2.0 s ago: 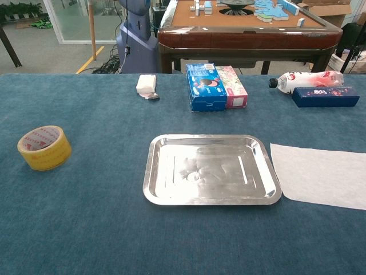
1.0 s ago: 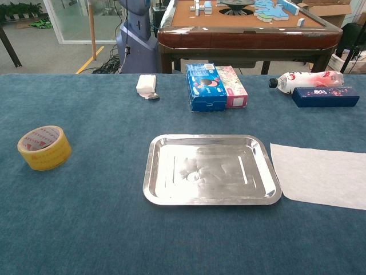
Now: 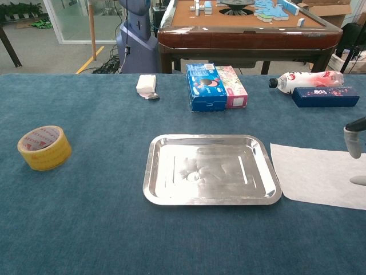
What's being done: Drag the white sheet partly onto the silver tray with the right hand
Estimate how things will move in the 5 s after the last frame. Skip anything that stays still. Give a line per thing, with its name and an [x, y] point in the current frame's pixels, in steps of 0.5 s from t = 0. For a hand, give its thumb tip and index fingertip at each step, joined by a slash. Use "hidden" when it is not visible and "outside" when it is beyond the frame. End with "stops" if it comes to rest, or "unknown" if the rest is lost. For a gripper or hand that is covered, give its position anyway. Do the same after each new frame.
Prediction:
white paper sheet: [329, 176] [329, 176] [329, 176] [329, 176] [329, 176] [329, 176] [330, 176] [330, 173] [329, 163] [329, 160] [329, 150]
right robot hand: [351, 180]/[357, 157] [335, 190]/[340, 168] [330, 198]/[335, 176] [328, 204]/[332, 183] [327, 207]/[332, 187] [326, 207]/[332, 189] [326, 207]/[332, 190] [326, 203]/[333, 190] [326, 187]/[333, 186] [327, 182]/[334, 181] [329, 158]/[335, 156]

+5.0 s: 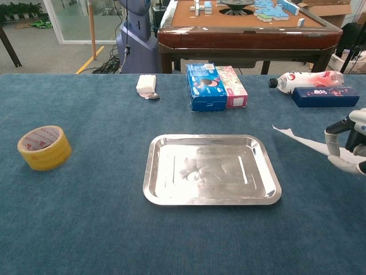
white paper sheet: [329, 150] [311, 142] [290, 166] [289, 167] stops
right robot hand: [329, 158]/[335, 156] [311, 139]/[317, 139] [277, 132]/[284, 131] [289, 118]/[296, 117] [297, 124]/[304, 124] [286, 135]/[292, 133] [281, 137]/[287, 135] [294, 163]/[245, 115] [297, 177]/[242, 133] [300, 186]/[244, 146] [293, 195]/[240, 158]

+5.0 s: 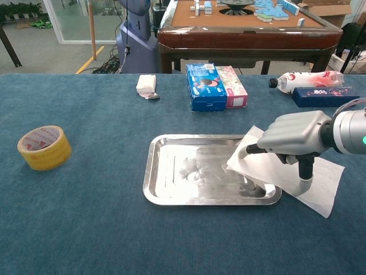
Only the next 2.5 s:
white paper sheet: [288, 168] [279, 170] [275, 170] stops
right robot hand: [293, 195]/[240, 158] [285, 200]/[229, 164] [285, 196]/[227, 159] [292, 174]/[243, 145] [306, 116]/[299, 133] [333, 90]/[333, 123]

